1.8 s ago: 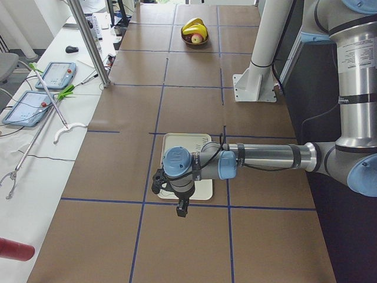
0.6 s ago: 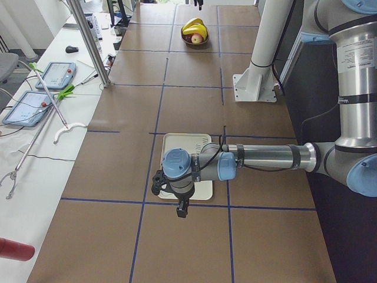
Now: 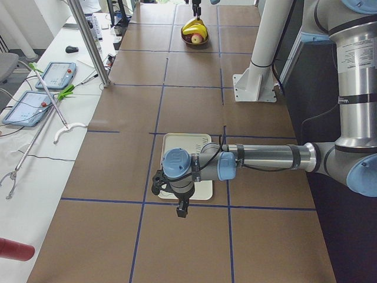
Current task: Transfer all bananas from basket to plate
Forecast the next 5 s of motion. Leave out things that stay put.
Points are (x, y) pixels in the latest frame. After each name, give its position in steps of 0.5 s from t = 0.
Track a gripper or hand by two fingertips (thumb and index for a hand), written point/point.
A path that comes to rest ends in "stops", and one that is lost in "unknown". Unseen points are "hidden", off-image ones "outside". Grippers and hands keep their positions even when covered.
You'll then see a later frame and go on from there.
yellow banana: (193, 23) (193, 23) (192, 23) (190, 22) (187, 21) (186, 22) (186, 32) (186, 42) (189, 51) (192, 57) (194, 62)
robot's left gripper: (186, 212)/(190, 191) (186, 212)/(190, 191) (186, 212)/(190, 191) (186, 212)/(190, 191) (183, 208)/(188, 187) (161, 188)/(170, 169) (161, 163)/(167, 144) (172, 136)/(173, 118) (178, 110)/(173, 94) (181, 89)/(174, 75) (184, 77)/(176, 64)
robot's right gripper: (198, 19)/(194, 15) (197, 23)/(194, 20) (197, 24)/(195, 21) (196, 24)/(195, 22) (194, 19)/(193, 18) (189, 22)/(188, 21) (189, 33)/(188, 32) (190, 44)/(189, 44) (193, 54)/(193, 53) (198, 60)/(197, 60) (198, 66)/(198, 66)

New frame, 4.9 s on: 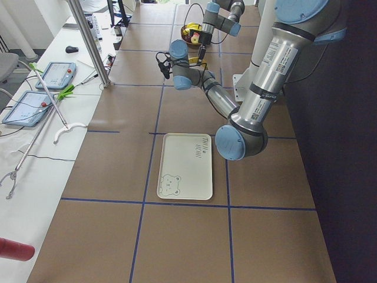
yellow banana: (194, 62) (193, 64) (193, 66) (194, 66) (193, 69) (192, 73) (190, 79) (186, 105) (182, 131) (178, 157) (176, 173)
robot's left gripper: (183, 79)/(176, 66) (189, 74)/(181, 61) (191, 73)/(183, 61) (189, 72)/(183, 60) (188, 69)/(185, 64) (187, 71)/(185, 66) (183, 83)/(180, 79) (177, 108)/(173, 104) (178, 135)/(175, 131) (172, 162)/(168, 157) (168, 182)/(165, 178)
robot's right gripper: (198, 65)/(198, 65) (198, 67)/(198, 67) (199, 69)/(199, 69) (200, 70)/(200, 70) (200, 69)/(200, 69) (201, 66)/(200, 66) (199, 60)/(199, 59) (192, 52)/(194, 49) (195, 41)/(195, 35) (195, 28)/(192, 22) (196, 23)/(193, 17)

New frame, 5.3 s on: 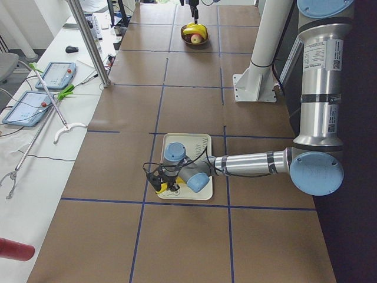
human hand on the left: outside outside outside outside outside (23, 4)/(21, 6) (19, 6)/(18, 9) (13, 11)/(14, 13) (8, 15)/(10, 18) outside outside
human hand on the right: outside outside outside outside (65, 4)/(68, 7) outside outside outside (41, 25)/(46, 28) (38, 25)/(42, 29) (32, 27)/(36, 30)
robot's left gripper: (169, 188)/(165, 184) (173, 189)/(166, 179) (168, 172)/(159, 156) (164, 160)/(157, 144) (165, 160)/(157, 144) (166, 161)/(158, 145) (167, 163)/(159, 147) stops
robot's right gripper: (196, 22)/(193, 17) (196, 22)/(193, 16) (198, 18)/(195, 12) (199, 18)/(197, 12) (199, 26)/(199, 20) (200, 28)/(200, 23) (200, 30)/(200, 24) (200, 32)/(200, 26) (200, 34)/(199, 28) stops

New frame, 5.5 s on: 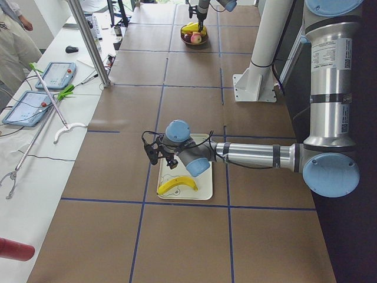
yellow banana: (194, 29) (195, 28) (192, 33) (188, 41) (184, 53) (187, 59) (191, 64) (193, 68) (195, 70) stops
human hand on the left: outside outside outside (6, 60)/(8, 64) outside outside (31, 20)/(29, 25) (23, 29)/(23, 34) (21, 39)/(20, 45) (32, 40)/(31, 46) (35, 42)/(35, 48)
human hand on the right: (26, 28)/(31, 31) (6, 24)/(9, 26) outside outside outside outside outside outside (19, 15)/(22, 19) outside outside
robot's left gripper: (169, 164)/(160, 148) (169, 162)/(161, 146) (168, 146)/(163, 129) (165, 123)/(163, 106) (168, 103)/(164, 87) (176, 83)/(171, 68) (181, 74)/(177, 60) (187, 75)/(182, 61) (191, 74)/(187, 61) (190, 70)/(188, 64) (190, 71)/(188, 66)
robot's right gripper: (199, 31)/(199, 27) (201, 27)/(200, 24) (199, 31)/(198, 29) (193, 40)/(192, 39) (189, 51)/(189, 52) (192, 59)/(192, 60) (197, 64)/(196, 65) stops

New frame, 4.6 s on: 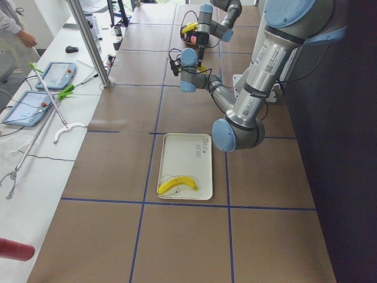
yellow banana: (195, 70) (192, 72) (189, 74) (181, 98) (177, 122) (176, 148) (175, 171) (176, 175) stops
human hand on the left: (35, 40)/(34, 47) (35, 42)/(35, 48) (35, 44)/(35, 50) (34, 33)/(34, 39) outside outside outside outside outside outside (9, 48)/(11, 52)
human hand on the right: outside outside outside outside outside outside (42, 17)/(44, 20) (39, 19)/(42, 23) (30, 23)/(33, 26) outside outside
robot's left gripper: (190, 70)/(188, 65) (189, 71)/(188, 66) (185, 77)/(183, 72) (173, 97)/(171, 93) (170, 131)/(168, 126) (171, 161)/(169, 156) (170, 175)/(167, 170) (171, 177)/(165, 162) (173, 154)/(168, 138) (180, 139)/(177, 123) (180, 138)/(178, 123)
robot's right gripper: (199, 66)/(198, 67) (200, 64)/(198, 66) (200, 60)/(198, 62) (195, 59)/(195, 57) (190, 57)/(190, 52) (192, 50)/(191, 43) (193, 48)/(192, 41) (194, 47)/(193, 40) (198, 41)/(196, 34) (203, 35)/(200, 28) (201, 28)/(199, 22)

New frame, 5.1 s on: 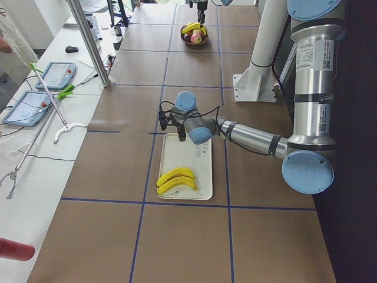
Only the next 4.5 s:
human hand on the left: (9, 48)/(11, 52) (7, 49)/(9, 53) (6, 50)/(7, 54) (14, 44)/(15, 48) (22, 38)/(23, 42) (26, 35)/(27, 40) (25, 35)/(27, 40) (19, 41)/(18, 46) (16, 44)/(15, 49) (18, 40)/(18, 46)
human hand on the right: outside outside outside outside (26, 12)/(30, 16) (26, 13)/(30, 16) (25, 13)/(30, 16) (16, 16)/(20, 20) stops
robot's left gripper: (180, 138)/(178, 123) (180, 138)/(178, 122) (180, 138)/(178, 122) (181, 138)/(178, 122) (181, 137)/(178, 121) (181, 137)/(179, 121) (181, 137)/(179, 121) (181, 137)/(179, 122) (181, 136)/(179, 120) (178, 120)/(177, 105)

